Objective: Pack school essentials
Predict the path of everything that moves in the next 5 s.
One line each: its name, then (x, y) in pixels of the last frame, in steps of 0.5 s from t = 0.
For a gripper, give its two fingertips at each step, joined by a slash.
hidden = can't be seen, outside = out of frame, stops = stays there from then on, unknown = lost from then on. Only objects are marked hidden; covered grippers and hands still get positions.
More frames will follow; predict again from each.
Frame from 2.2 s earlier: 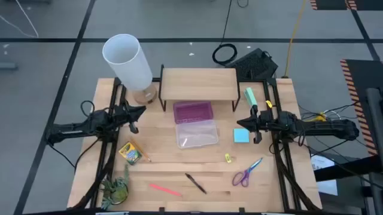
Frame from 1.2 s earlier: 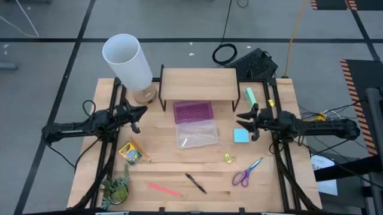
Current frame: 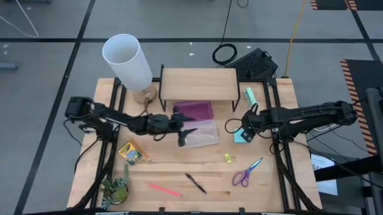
blue sticky note pad: (241, 136) (241, 136) (239, 138) (236, 141) (234, 142) (233, 141) (228, 138) (221, 131) (217, 127) (213, 126) (211, 127)
robot's left gripper: (197, 120)/(198, 129) (205, 126)/(206, 134) (205, 127)/(205, 135) (208, 131)/(208, 140) (208, 131)/(208, 140) (207, 130)/(207, 139) (208, 129)/(209, 138) (213, 126)/(214, 135) (212, 123)/(214, 130) (211, 120)/(212, 126) (208, 121)/(209, 125)
robot's right gripper: (247, 130)/(252, 125) (246, 130)/(252, 126) (243, 135)/(249, 132) (239, 140)/(244, 136) (240, 141)/(243, 138) (238, 140)/(239, 139) (232, 135)/(232, 133) (226, 127)/(226, 126) (223, 124)/(223, 123) (220, 126)/(221, 124) (218, 126)/(218, 124)

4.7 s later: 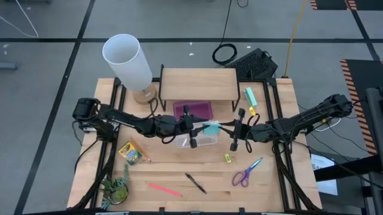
blue sticky note pad: (211, 128) (211, 127) (207, 130) (206, 131) (204, 129) (204, 136) (205, 139) (205, 133) (205, 130) (202, 129) (192, 129)
robot's left gripper: (209, 120)/(210, 125) (208, 122)/(209, 124) (208, 124)/(209, 125) (208, 128)/(208, 129) (204, 124)/(204, 124) (202, 131)/(203, 131) (204, 133)/(204, 134) (203, 129)/(204, 131) (201, 122)/(203, 132) (200, 129)/(200, 130) (190, 128)/(190, 129)
robot's right gripper: (219, 126)/(219, 124) (218, 125)/(218, 123) (216, 126)/(216, 124) (213, 128)/(213, 126) (214, 127)/(215, 122) (213, 138)/(213, 129) (213, 143)/(211, 127) (205, 135)/(205, 132) (205, 133)/(205, 132) (205, 135)/(204, 131) (209, 129)/(212, 117)

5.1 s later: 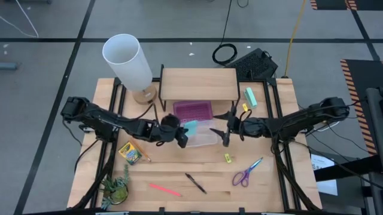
blue sticky note pad: (190, 128) (184, 130) (186, 133) (186, 137) (187, 137) (188, 137) (188, 137) stops

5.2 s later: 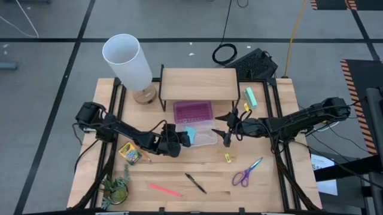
robot's left gripper: (187, 132)/(188, 132) (185, 132)/(189, 133) (181, 126)/(186, 129) (187, 133)/(186, 139) (192, 135)/(187, 137) (191, 131)/(186, 132) (192, 135)/(187, 135) (190, 136)/(186, 136) (191, 134)/(190, 135) (187, 134)/(185, 135) (186, 133)/(182, 138)

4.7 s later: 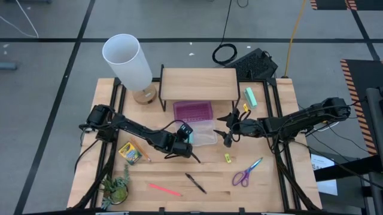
yellow crayon box: (130, 153) (130, 153) (130, 153) (130, 153) (130, 153) (130, 153) (130, 153) hidden hidden hidden (125, 168)
robot's left gripper: (186, 133)/(183, 136) (186, 135)/(182, 140) (182, 134)/(179, 142) (181, 131)/(178, 140) (176, 125)/(175, 134) (166, 114)/(170, 124) (151, 131)/(156, 138) (148, 147)/(149, 156) (146, 150)/(144, 159) (145, 156)/(145, 158) (155, 147)/(155, 149)
robot's right gripper: (214, 130)/(217, 119) (214, 130)/(217, 119) (214, 130)/(217, 119) (214, 130)/(217, 119) (214, 130)/(217, 119) (213, 127)/(217, 117) (207, 130)/(210, 121) (204, 134)/(206, 125) (204, 139)/(205, 129) stops

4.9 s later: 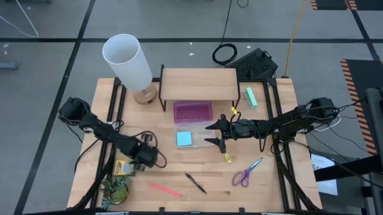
black pen: (196, 183) (196, 183) (196, 183) (196, 183) (196, 183) (196, 183) (196, 183) (196, 183) (196, 183) (197, 180) (201, 158)
robot's left gripper: (150, 151)/(150, 153) (168, 134)/(168, 135) (187, 123)/(187, 124) (202, 127)/(202, 128) (205, 124)/(205, 125) (202, 123)/(203, 128) (195, 136)/(194, 143) (198, 174)/(195, 179) (196, 174)/(193, 182) (195, 178)/(194, 180) (199, 158)/(199, 160)
robot's right gripper: (204, 139)/(205, 128) (204, 138)/(205, 128) (213, 126)/(216, 117) (219, 124)/(223, 115) (219, 124)/(223, 115) (219, 124)/(223, 115) (219, 125)/(223, 116) (220, 127)/(224, 118) (227, 138)/(230, 130) (230, 142)/(233, 134) (230, 142)/(232, 134)

